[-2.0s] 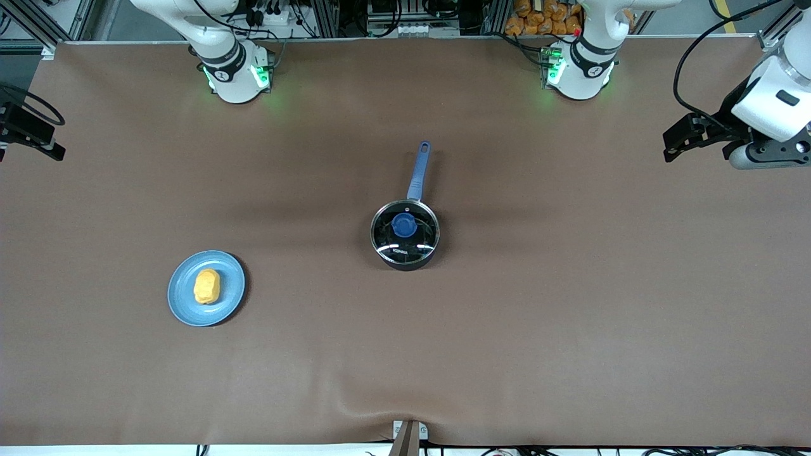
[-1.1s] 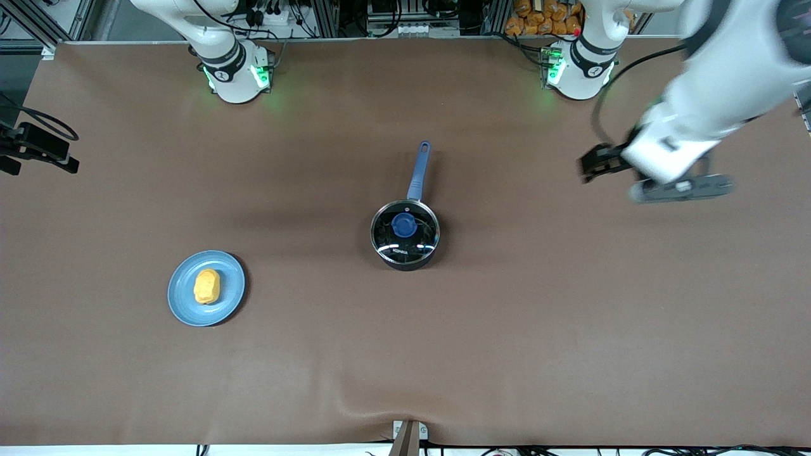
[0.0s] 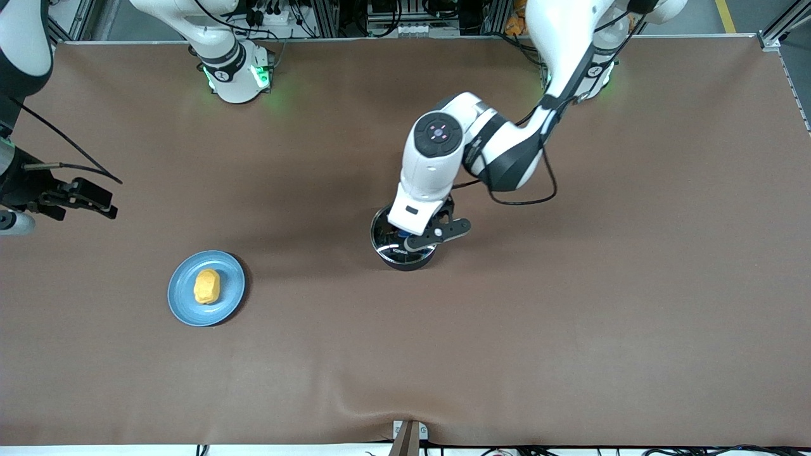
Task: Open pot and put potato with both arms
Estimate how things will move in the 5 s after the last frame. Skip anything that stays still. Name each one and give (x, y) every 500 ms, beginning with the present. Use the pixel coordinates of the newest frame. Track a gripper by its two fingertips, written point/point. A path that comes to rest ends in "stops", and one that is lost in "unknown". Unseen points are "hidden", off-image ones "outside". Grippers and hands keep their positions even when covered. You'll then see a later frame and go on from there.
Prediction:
glass lid with blue knob: (404, 231) (404, 231) (404, 231) (404, 231) (404, 231) (430, 239) (495, 252) (569, 266) (604, 271) stops
yellow potato: (207, 286) (207, 286) (207, 286) (207, 286) (207, 286) (207, 286) (205, 287) (203, 287) (193, 283) (238, 266) (308, 248)
robot's left gripper: (396, 232)/(432, 221) (387, 231)/(418, 214) (389, 232)/(420, 215) (389, 230)/(418, 215) (392, 229)/(412, 219) (408, 232)/(431, 221) (504, 260)/(530, 250) (598, 269)/(622, 263) (599, 264)/(620, 262) (597, 267)/(618, 266) (601, 272)/(635, 270)
robot's right gripper: (65, 216)/(113, 214) (88, 232)/(132, 231) (98, 243)/(141, 242) (132, 257)/(170, 257) (166, 274)/(201, 273) (182, 281)/(216, 279) (190, 288)/(222, 286) (198, 290)/(217, 289) (183, 284)/(204, 282) (229, 268)/(253, 265) (298, 248)/(321, 246)

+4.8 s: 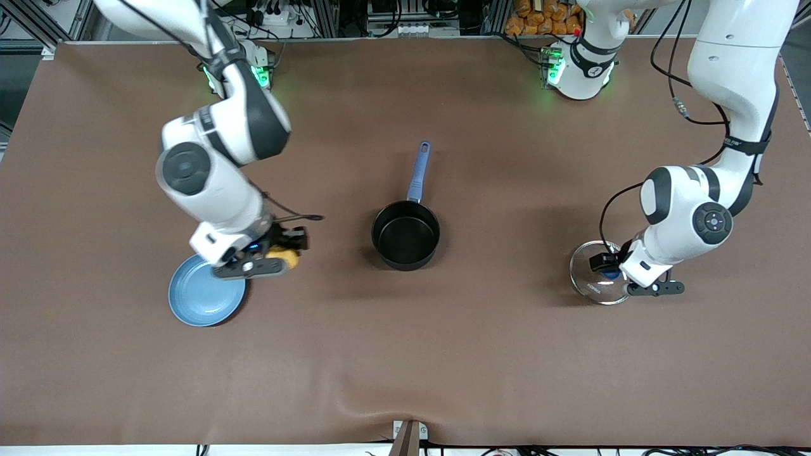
yellow potato: (284, 253) (349, 239) hidden hidden (403, 238) stops
robot's left gripper: (595, 269)/(625, 267) (621, 269)/(660, 267) (645, 216)/(692, 216) (660, 183)/(709, 183) (665, 181)/(715, 180) (666, 180)/(716, 179) (668, 177)/(719, 176) (675, 175)/(725, 174) stops
robot's right gripper: (272, 255)/(295, 253) (341, 244)/(363, 242) (378, 243)/(399, 240) (389, 236)/(410, 234) (391, 239)/(411, 238) (391, 242)/(412, 241) (390, 243)/(418, 242) (375, 233)/(407, 233) (262, 221)/(302, 222) (99, 195)/(155, 199) (3, 174)/(58, 180)

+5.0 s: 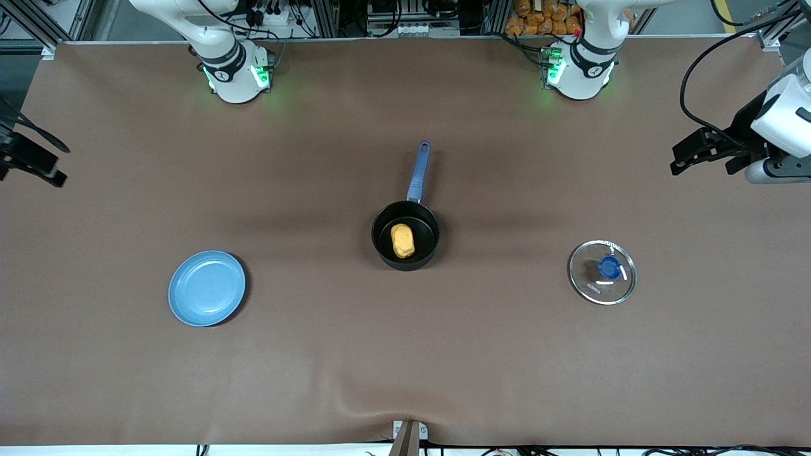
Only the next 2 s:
robot's right gripper: (7, 176)/(61, 182) outside/(32, 163) outside/(45, 165) outside/(51, 167) outside/(53, 167)

